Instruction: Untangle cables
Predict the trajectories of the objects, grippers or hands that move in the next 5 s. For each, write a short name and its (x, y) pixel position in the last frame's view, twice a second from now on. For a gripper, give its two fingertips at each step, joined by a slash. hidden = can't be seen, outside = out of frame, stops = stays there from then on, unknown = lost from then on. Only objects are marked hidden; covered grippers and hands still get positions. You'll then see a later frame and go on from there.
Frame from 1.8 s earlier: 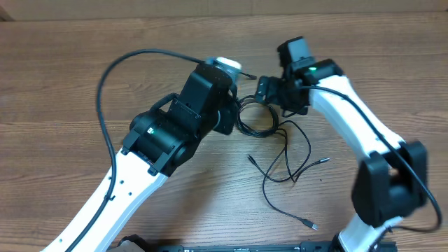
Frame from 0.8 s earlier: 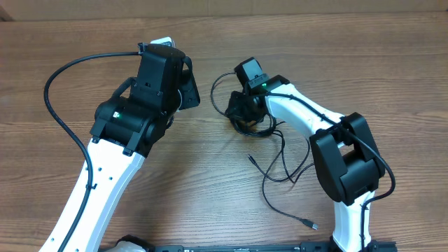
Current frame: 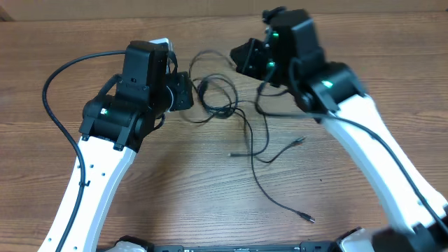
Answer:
long black cable with silver plugs: (218, 99) (218, 99) (218, 99) (218, 99) (218, 99) (218, 99) (230, 98) (242, 96) stops
black cable with dark plugs: (240, 116) (238, 118) (238, 118) (238, 118) (238, 118) (238, 118) (246, 117) (254, 116) stops
robot's left gripper: (171, 87)/(191, 84) (178, 88)/(197, 86) (122, 83)/(140, 75) (136, 88)/(153, 83) (148, 90)/(163, 86) (148, 91)/(164, 89) stops
robot's right gripper: (235, 55)/(235, 55) (234, 77)/(259, 86) (202, 90)/(224, 97) (175, 101)/(196, 109) (162, 107)/(172, 110) (162, 102)/(186, 108) (194, 78)/(216, 86) (191, 70)/(220, 76) (224, 74)/(253, 79) (226, 100)/(250, 91) (235, 105)/(235, 105)

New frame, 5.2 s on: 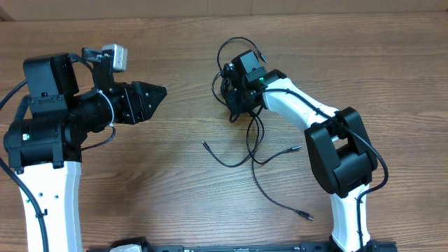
long black cable with silver plugs: (238, 96) (237, 94) (237, 94) (236, 94) (232, 94) (222, 85) (221, 84) (228, 107) (230, 112) stops
short black USB cable: (253, 148) (253, 146) (253, 146) (253, 146) (251, 146) (249, 138) (260, 123) (257, 131) stops
black cable with dark plugs: (251, 117) (251, 115) (251, 115) (250, 115) (247, 115) (242, 106) (243, 99) (247, 114) stops
robot's left gripper: (148, 91)/(165, 91) (148, 91)/(165, 90) (148, 91)/(165, 91) (148, 91)/(165, 91) (148, 92)/(165, 91) (148, 90)/(165, 90) (159, 87)/(176, 94) (167, 99)/(186, 95) (171, 108)/(191, 96) (198, 101)/(214, 94) (194, 98)/(214, 98)
robot's right gripper: (231, 103)/(232, 103) (224, 82)/(224, 82) (217, 77)/(238, 69) (220, 98)/(238, 91) (221, 101)/(221, 101) (215, 74)/(215, 74) (232, 62)/(233, 62) (239, 73)/(239, 73) (237, 70)/(237, 70) (236, 67)/(236, 67) (217, 74)/(217, 74)

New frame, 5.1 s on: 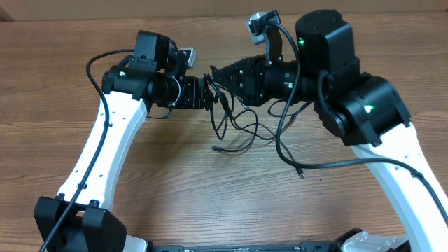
long black cable with silver plugs: (227, 112) (226, 106) (228, 103) (227, 104) (224, 106) (207, 100) (187, 113) (189, 104) (169, 94) (178, 90) (189, 94)
short black USB cable: (253, 130) (249, 130) (249, 128) (249, 131) (249, 137) (244, 130) (229, 127) (224, 124) (190, 115) (197, 109) (210, 113)
black cable with dark plugs: (248, 115) (246, 116) (246, 115) (246, 116) (245, 116) (232, 103) (213, 107) (209, 101) (176, 78) (185, 74) (199, 76)
robot's left gripper: (192, 96)/(211, 96) (199, 88)/(218, 89) (225, 76)/(241, 80) (232, 80)/(232, 80) (231, 99)/(231, 99) (194, 89)/(194, 88) (157, 85)/(158, 85) (176, 66)/(176, 66) (163, 33)/(163, 33) (172, 26)/(173, 26) (193, 23)/(193, 23)
robot's right gripper: (217, 77)/(217, 77) (218, 80)/(218, 80) (220, 76)/(220, 76) (215, 67)/(215, 67) (211, 58)/(211, 58) (230, 27)/(230, 27) (304, 24)/(312, 22) (276, 69)/(294, 66) (256, 81)/(273, 70) (216, 97)/(225, 75) (203, 95)/(211, 68)

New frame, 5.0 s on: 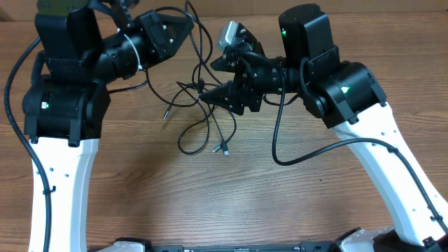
long black cable with silver plugs: (189, 94) (193, 113) (192, 123) (229, 118) (274, 112) (318, 109) (318, 109) (318, 109) (318, 108) (295, 94) (221, 66)
short black USB cable: (210, 113) (214, 119) (212, 129) (249, 120) (295, 112) (339, 112) (339, 112) (339, 111) (339, 111) (322, 101) (263, 76)
black cable with dark plugs: (199, 76) (206, 92) (227, 92) (296, 85) (355, 85) (381, 97) (391, 85) (390, 84) (389, 82) (382, 73) (361, 47)
robot's left gripper: (193, 23)/(193, 23) (194, 25)/(215, 11) (183, 30)/(209, 15) (182, 32)/(211, 20) (182, 35)/(211, 24) (186, 60)/(218, 55) (247, 75)/(274, 80) (275, 72)/(293, 95) (291, 69)/(299, 90) (264, 57)/(264, 57) (148, 25)/(148, 25)
robot's right gripper: (203, 95)/(211, 68) (205, 80)/(205, 80) (252, 51)/(252, 51) outside outside outside outside outside outside outside outside

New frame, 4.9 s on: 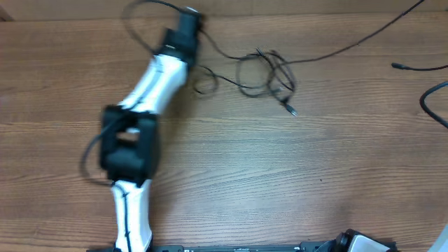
long black cable with silver plugs: (236, 70) (160, 48) (106, 56) (114, 53) (117, 73) (118, 84) stops
short black USB cable: (271, 80) (233, 61) (241, 71) (248, 71) stops
black cable with dark plugs: (360, 46) (364, 51) (399, 110) (399, 135) (399, 140) stops
robot's left gripper: (171, 36)/(171, 36) (92, 4)/(93, 4) (54, 10)/(54, 10) (69, 9)/(69, 9) (95, 14)/(117, 16) (117, 12)/(139, 15) (118, 12)/(140, 15) stops
robot's right gripper: outside outside outside outside (388, 72)/(416, 80) (340, 78)/(367, 65) (346, 68)/(373, 53) (338, 88)/(350, 64) (331, 103)/(334, 86) (326, 105)/(327, 101) (326, 105)/(327, 98)

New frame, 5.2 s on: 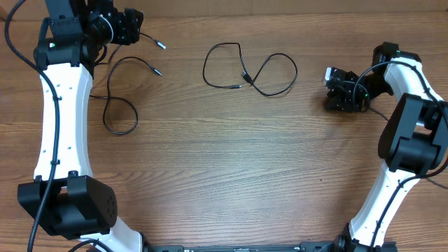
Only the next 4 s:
black cable with dark plugs: (399, 140) (400, 139) (402, 139) (424, 132) (434, 159) (434, 164) stops
robot's left gripper: (120, 14)/(143, 17) (121, 14)/(143, 17) (121, 14)/(143, 17) (120, 13)/(143, 16) (121, 17)/(144, 20) (124, 20)/(145, 22) (130, 19)/(151, 22) (110, 5)/(137, 11) (110, 5)/(137, 11)
robot's right gripper: (326, 106)/(328, 96) (326, 108)/(328, 100) (329, 100)/(329, 100) (424, 57)/(424, 57) outside outside (433, 69)/outside (319, 48)/(343, 38) (247, 73)/(264, 56)

